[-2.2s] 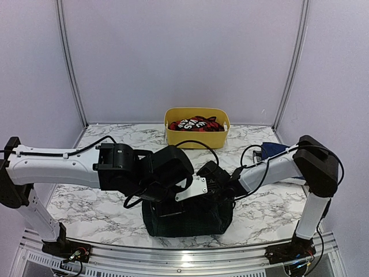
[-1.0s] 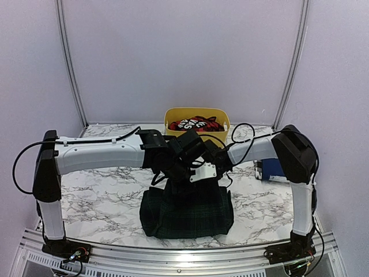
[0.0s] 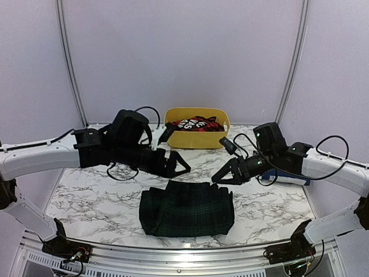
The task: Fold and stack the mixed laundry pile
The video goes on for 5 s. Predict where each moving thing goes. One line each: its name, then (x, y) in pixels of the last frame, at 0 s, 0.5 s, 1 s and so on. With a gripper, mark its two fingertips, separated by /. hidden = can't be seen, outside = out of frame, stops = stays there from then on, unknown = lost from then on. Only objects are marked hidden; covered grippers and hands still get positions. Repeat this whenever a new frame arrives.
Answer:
dark green plaid garment: (187, 210) (186, 208) (184, 193) (183, 183) (183, 182) (181, 181) (182, 181) (184, 182) (186, 182) (186, 183) (189, 181)
robot's left gripper: (172, 168)/(190, 170) (177, 199)/(191, 194) (176, 183)/(187, 176) (174, 172)/(187, 164) (165, 194)/(177, 186) (174, 163)/(193, 172) (197, 188)/(204, 207) (203, 199)/(203, 199) (208, 198)/(208, 198) (209, 198)/(209, 198) (200, 180)/(211, 198)
robot's right gripper: (213, 179)/(216, 181) (204, 200)/(210, 205) (200, 184)/(207, 187) (197, 160)/(203, 164) (198, 194)/(202, 199) (214, 167)/(222, 172) (236, 166)/(248, 174) (231, 186)/(241, 199) (213, 183)/(221, 197) (202, 179)/(207, 191) (205, 178)/(206, 178)

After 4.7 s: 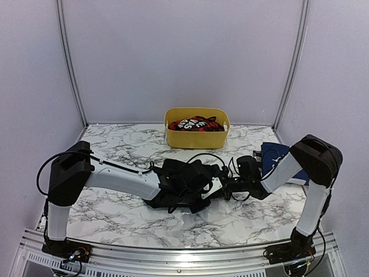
dark green plaid garment: (184, 184) (193, 177) (201, 184) (217, 170) (236, 162) (255, 155) (271, 153) (279, 161) (284, 165) stops
robot's left gripper: (207, 197)/(208, 199) (170, 163)/(191, 173) (154, 192)/(173, 186) (167, 188)/(186, 183) (168, 185)/(186, 180) (166, 181)/(183, 177) (164, 178)/(180, 175) (163, 178)/(178, 174) (156, 160)/(172, 156) (154, 102)/(171, 98) (148, 131)/(166, 129)
robot's right gripper: (204, 186)/(204, 187) (213, 171)/(214, 171) (225, 181)/(226, 182) (237, 163)/(238, 164) (250, 146)/(251, 146) (265, 134)/(266, 134) (283, 130)/(284, 130) (302, 152)/(305, 153) (299, 134)/(319, 136) (283, 115)/(301, 119) (234, 113)/(250, 115)

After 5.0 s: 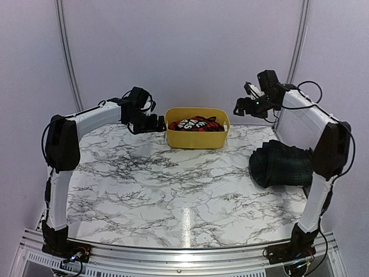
red and black checked shirt: (196, 128) (195, 128) (195, 131) (195, 136) (192, 130) (192, 101) (198, 94) (191, 160) (172, 127) (175, 156) (181, 190)
yellow plastic basket: (197, 128) (197, 128) (198, 130) (199, 136) (196, 135) (195, 134) (195, 134) (195, 133) (192, 122) stops
robot's left gripper: (148, 131)/(166, 129) (129, 140)/(148, 139) (119, 142)/(138, 140) (120, 143)/(139, 141) (118, 145)/(137, 142) (119, 143)/(137, 140) (120, 141)/(139, 137) (119, 144)/(137, 139) (109, 136)/(127, 130) (105, 147)/(124, 142) (113, 192)/(133, 195)
robot's right gripper: (234, 113)/(250, 115) (196, 129)/(211, 128) (201, 143)/(215, 142) (198, 148)/(212, 146) (199, 137)/(199, 137) (204, 66)/(204, 66) (221, 70)/(222, 70) (197, 144)/(198, 144) (174, 104)/(175, 104) (225, 152)/(242, 157) (209, 199)/(224, 194)

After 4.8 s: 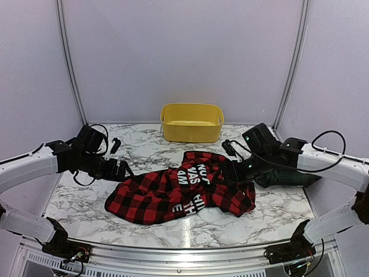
red and black checked shirt: (182, 190) (181, 189) (177, 180) (168, 148) (162, 137) (164, 172) (169, 181) (171, 181) (171, 181) (173, 169) (175, 161)
robot's left gripper: (114, 174)/(132, 175) (108, 206)/(130, 207) (116, 184)/(116, 184) (104, 105)/(104, 105) (74, 44)/(74, 44) (91, 136)/(109, 123) (95, 170)/(114, 160) (92, 176)/(111, 166) (91, 175)/(110, 165) (92, 178)/(111, 169) (103, 177)/(120, 169)
robot's right gripper: (213, 181)/(228, 179) (214, 215)/(231, 208) (222, 199)/(222, 199) (219, 138)/(219, 138) (239, 89)/(239, 89) (225, 147)/(239, 148) (200, 213)/(215, 212) (189, 221)/(201, 223) (188, 234)/(191, 234) (175, 156)/(175, 156) (194, 44)/(194, 44)

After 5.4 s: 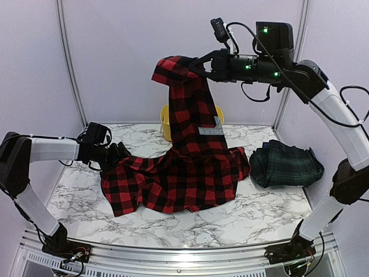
red and black checked shirt: (176, 160) (179, 160) (173, 159) (167, 167) (165, 174) (165, 174) (165, 175) (164, 176) (164, 176) (161, 175) (161, 173)
robot's left gripper: (116, 166)/(130, 155) (122, 158)/(125, 156) (113, 129)/(113, 129) (109, 126)/(109, 126) (100, 146)/(113, 132) (115, 184)/(126, 178) (100, 171)/(109, 165) (99, 186)/(118, 177) (122, 195)/(141, 196) (162, 206)/(171, 221) (171, 184)/(171, 184)
robot's right gripper: (190, 66)/(190, 66) (199, 67)/(199, 67) (234, 63)/(234, 63) (180, 116)/(180, 116) (193, 154)/(209, 151) (209, 181)/(220, 181) (213, 181)/(225, 182) (211, 205)/(226, 205) (207, 210)/(221, 210) (213, 200)/(213, 200) (220, 169)/(220, 169)

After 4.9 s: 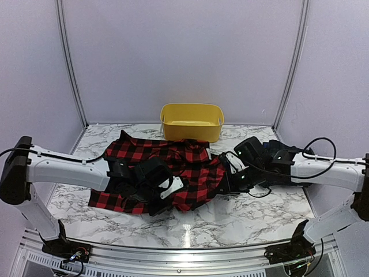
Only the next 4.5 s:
red and black checked shirt: (158, 175) (164, 171) (163, 172) (163, 172) (165, 175) (168, 179) (171, 183) (171, 181) (169, 181) (159, 185)
robot's left gripper: (168, 205)/(169, 205) (161, 150)/(169, 154) (123, 144)/(143, 143) (106, 165)/(125, 157) (98, 171)/(116, 161) (87, 198)/(101, 185) (93, 221)/(106, 214) (106, 216)/(115, 213) (95, 194)/(95, 194) (80, 206)/(80, 206)
robot's right gripper: (215, 191)/(215, 191) (209, 143)/(218, 145) (192, 198)/(205, 195) (187, 194)/(191, 193) (192, 194)/(192, 194) (218, 190)/(218, 190) (221, 212)/(221, 212) (222, 206)/(222, 206) (214, 204)/(214, 204) (211, 221)/(211, 221)

